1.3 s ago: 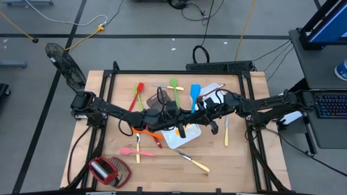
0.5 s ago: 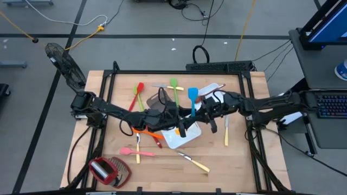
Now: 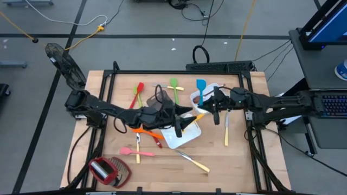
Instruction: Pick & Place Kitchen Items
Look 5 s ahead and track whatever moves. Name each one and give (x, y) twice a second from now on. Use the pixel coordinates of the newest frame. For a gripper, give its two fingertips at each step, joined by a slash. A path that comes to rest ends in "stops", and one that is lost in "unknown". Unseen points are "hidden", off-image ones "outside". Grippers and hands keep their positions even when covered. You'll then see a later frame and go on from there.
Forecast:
blue spatula: (201, 92) (200, 94) (200, 97) (198, 102) (194, 115) (192, 121) (189, 122) (187, 124) stops
robot's left gripper: (193, 109)/(196, 118) (180, 102)/(185, 110) (177, 100)/(182, 108) (175, 96)/(181, 104) (174, 98)/(180, 106) (175, 101)/(180, 110) (175, 101)/(180, 110) (175, 113)/(179, 122) (173, 118)/(178, 125) (168, 119)/(174, 122) (167, 127)/(174, 127)
robot's right gripper: (198, 105)/(198, 104) (208, 97)/(208, 96) (214, 86)/(214, 85) (208, 87)/(208, 87) (199, 102)/(199, 102) (198, 106)/(196, 105) (194, 105)/(192, 104) (201, 96)/(201, 95) (217, 84)/(218, 82) (227, 79)/(230, 77) (232, 97)/(233, 93)

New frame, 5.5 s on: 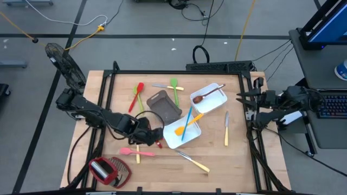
pink spatula: (136, 152) (136, 152) (136, 152) (136, 152) (136, 152) (136, 152) (136, 152) (136, 152) (137, 150) (138, 146) (139, 140)
robot's left gripper: (150, 141)/(160, 139) (149, 146)/(159, 143) (144, 139)/(154, 136) (146, 152)/(155, 147) (145, 148)/(153, 153) (143, 150)/(147, 160) (142, 148)/(143, 158) (145, 148)/(145, 158) (148, 148)/(148, 154) (151, 145)/(150, 146) (152, 140)/(152, 141)

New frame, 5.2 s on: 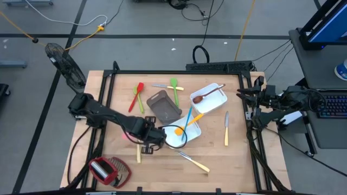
pink spatula: (139, 137) (160, 120) (181, 113) (186, 122) (187, 126) (188, 127) (190, 129) stops
robot's left gripper: (154, 135)/(154, 136) (184, 114)/(184, 115) (201, 106)/(202, 107) (199, 115)/(200, 116) (196, 117)/(197, 119) (195, 118)/(197, 120) (194, 116)/(198, 121) (191, 110)/(196, 117) (176, 95)/(181, 98) (140, 86)/(146, 87) (134, 94)/(139, 95)

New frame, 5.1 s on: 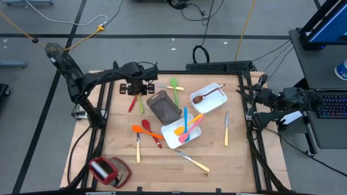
red spatula: (136, 96) (136, 96) (136, 96) (136, 96) (136, 96) (136, 96) (135, 96) (131, 92) (140, 83) (161, 74) (171, 82)
robot's left gripper: (134, 96)/(140, 96) (136, 100)/(141, 100) (130, 103)/(135, 102) (129, 104)/(134, 103) (128, 103)/(134, 102) (130, 106)/(135, 105) (131, 105)/(131, 105) (128, 102)/(128, 102) (145, 89)/(146, 89) (171, 80)/(171, 80) (183, 90)/(183, 91)

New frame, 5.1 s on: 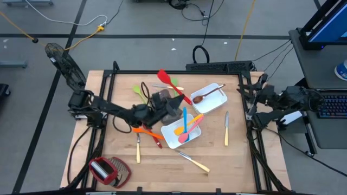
red spatula: (173, 86) (179, 94) (184, 101) (186, 102) (187, 103) (187, 104) (193, 98) (196, 102) (192, 114) (188, 119) (187, 126)
robot's left gripper: (184, 95)/(184, 95) (190, 102)/(190, 102) (194, 112)/(194, 112) (194, 115)/(194, 116) (195, 117)/(195, 117) (195, 116)/(195, 120) (193, 127)/(194, 133) (183, 116)/(186, 122) (166, 103)/(171, 108) (164, 105)/(170, 110) (163, 108)/(168, 113)
robot's right gripper: (236, 89)/(237, 86) (212, 113)/(212, 108) (201, 117)/(200, 109) (193, 120)/(192, 112) (191, 117)/(191, 116) (192, 118)/(192, 117) (200, 106)/(200, 105) (208, 99)/(208, 98) (202, 109)/(201, 109) (197, 109)/(196, 109) (195, 115)/(194, 114)

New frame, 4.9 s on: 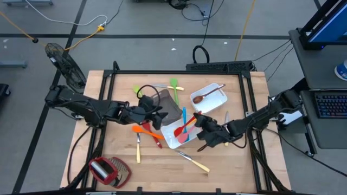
robot's left gripper: (163, 107)/(169, 113) (163, 107)/(168, 113) (164, 109)/(169, 115) (164, 113)/(168, 119) (162, 123)/(168, 125) (145, 129)/(150, 136) (144, 130)/(147, 138) (146, 127)/(148, 135) (149, 129)/(150, 137) stops
robot's right gripper: (195, 114)/(194, 114) (192, 120)/(190, 119) (195, 113)/(193, 112) (202, 105)/(202, 102) (215, 89)/(218, 84) (224, 80)/(228, 75) stops

